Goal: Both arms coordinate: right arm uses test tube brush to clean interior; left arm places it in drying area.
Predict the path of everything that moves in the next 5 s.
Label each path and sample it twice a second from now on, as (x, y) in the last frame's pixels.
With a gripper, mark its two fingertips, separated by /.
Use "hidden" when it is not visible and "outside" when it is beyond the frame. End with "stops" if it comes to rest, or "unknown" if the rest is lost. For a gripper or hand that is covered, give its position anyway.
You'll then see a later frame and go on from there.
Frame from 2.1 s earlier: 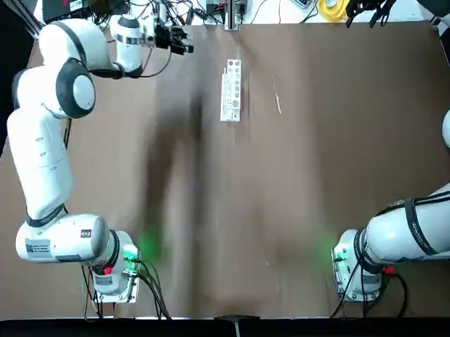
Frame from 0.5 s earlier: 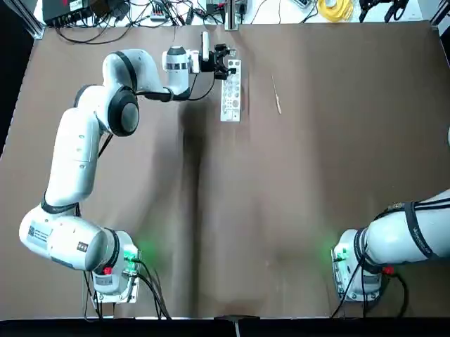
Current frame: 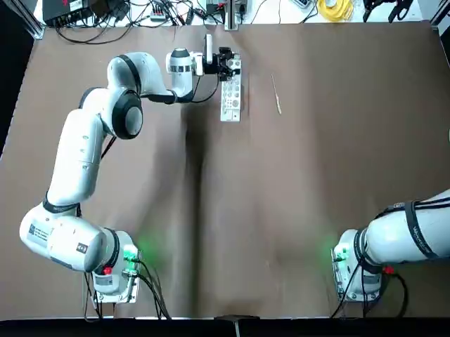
clear glass test tube: (238, 71) (238, 72) (238, 73) (238, 74) (238, 74) (238, 73) (238, 71) (238, 60) (238, 39) (233, 36) (229, 38)
left gripper: (240, 55)/(240, 72) (239, 58)/(240, 69) (239, 60)/(240, 68) (239, 61)/(240, 68) (239, 61)/(240, 67) (240, 61)/(240, 66) (240, 57)/(240, 62) (240, 46)/(240, 51) (240, 26)/(240, 30) (235, 21)/(235, 26) (230, 24)/(229, 28)

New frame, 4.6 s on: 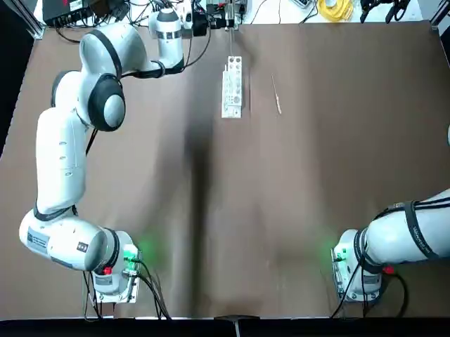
clear glass test tube: (231, 36) (228, 38) (224, 36) (221, 37) (218, 40) (217, 43) (217, 40) (220, 38) (224, 42) (224, 45) (224, 48)
left gripper: (234, 21)/(233, 25) (229, 25)/(228, 29) (226, 29)/(224, 35) (222, 32)/(221, 40) (219, 35)/(220, 44) (218, 43)/(219, 51) (219, 41)/(219, 47) (221, 41)/(222, 46) (225, 46)/(226, 51) (226, 49)/(226, 55) (225, 53)/(226, 58)

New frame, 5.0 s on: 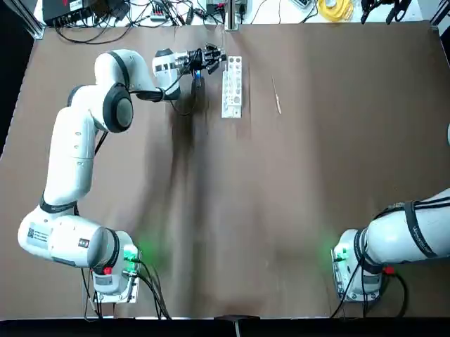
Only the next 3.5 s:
clear glass test tube: (224, 48) (223, 53) (224, 55) stops
left gripper: (225, 53)/(226, 58) (225, 57)/(226, 62) (225, 58)/(226, 65) (224, 55)/(224, 67) (217, 47)/(217, 68) (198, 43)/(192, 65) (163, 35)/(147, 51) outside

